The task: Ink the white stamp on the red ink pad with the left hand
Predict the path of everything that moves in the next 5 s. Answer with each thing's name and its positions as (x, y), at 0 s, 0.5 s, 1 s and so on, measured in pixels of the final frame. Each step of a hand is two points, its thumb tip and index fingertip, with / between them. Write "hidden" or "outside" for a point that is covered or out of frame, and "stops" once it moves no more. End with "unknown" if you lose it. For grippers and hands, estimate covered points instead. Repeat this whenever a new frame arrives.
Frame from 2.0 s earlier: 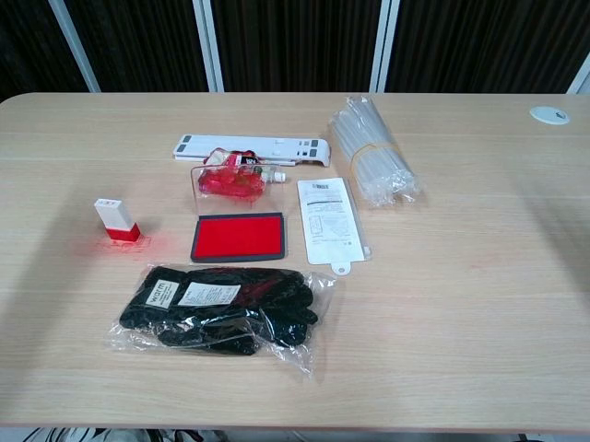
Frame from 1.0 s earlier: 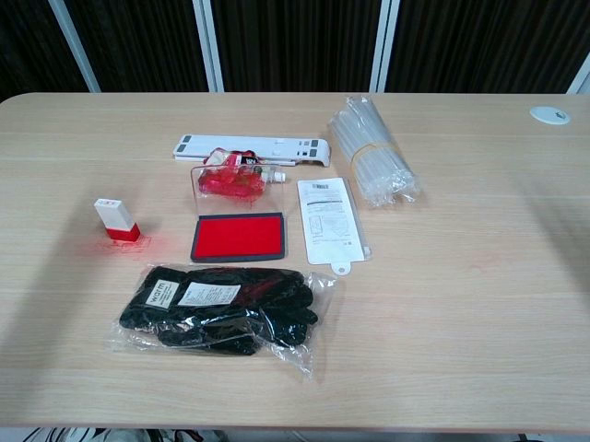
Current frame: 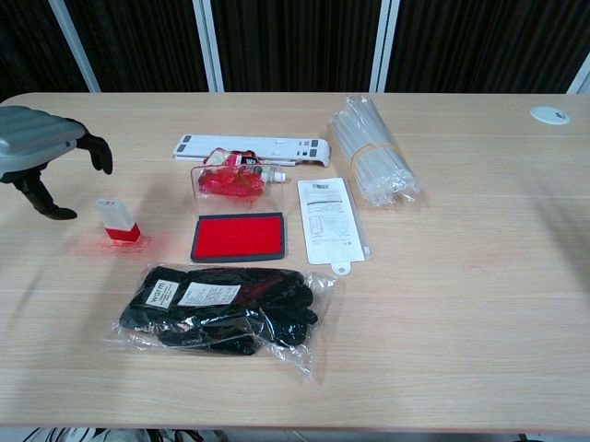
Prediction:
white stamp with red base: (117, 220) (117, 220) (118, 220) (118, 221) (120, 212) (142, 201) (179, 207) (210, 214) (224, 218) stops
left robot hand: (74, 215)/(109, 171) (101, 227)/(125, 198) (110, 228)/(127, 208) (113, 227)/(125, 213) (117, 217)/(128, 203) (140, 206)/(149, 192) (179, 212)/(188, 195) (209, 220)/(218, 201) (222, 224)/(231, 204) stops

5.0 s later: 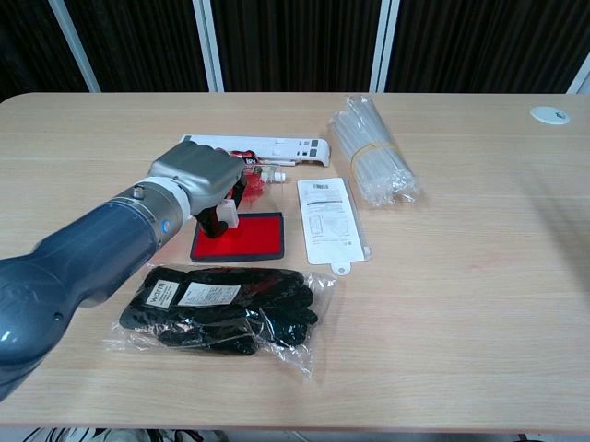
white stamp with red base: (226, 219) (230, 212) (229, 220) (230, 215) (205, 202) (146, 196) (124, 222) (124, 227) (121, 226) stops
left robot hand: (226, 226)/(235, 205) (230, 217)/(239, 198) (228, 226)/(237, 206) (229, 221)/(239, 201) (205, 208)/(214, 189) (147, 202)/(156, 184) (124, 226)/(134, 209) (124, 233)/(133, 216) (121, 231)/(131, 214) (119, 231)/(129, 215) (118, 233)/(127, 217)

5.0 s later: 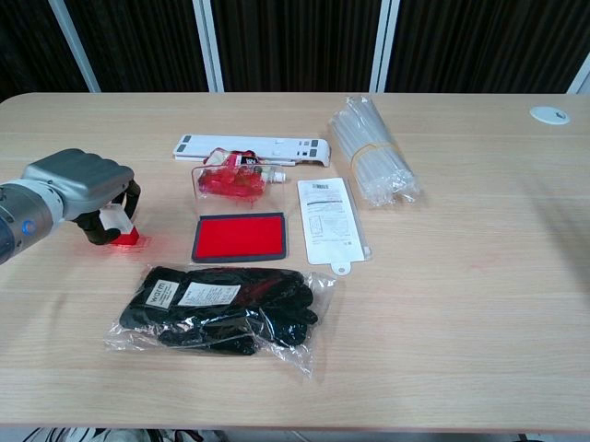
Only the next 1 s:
left robot hand: (118, 233)/(127, 217) (113, 238)/(132, 206) (94, 216)/(135, 133)

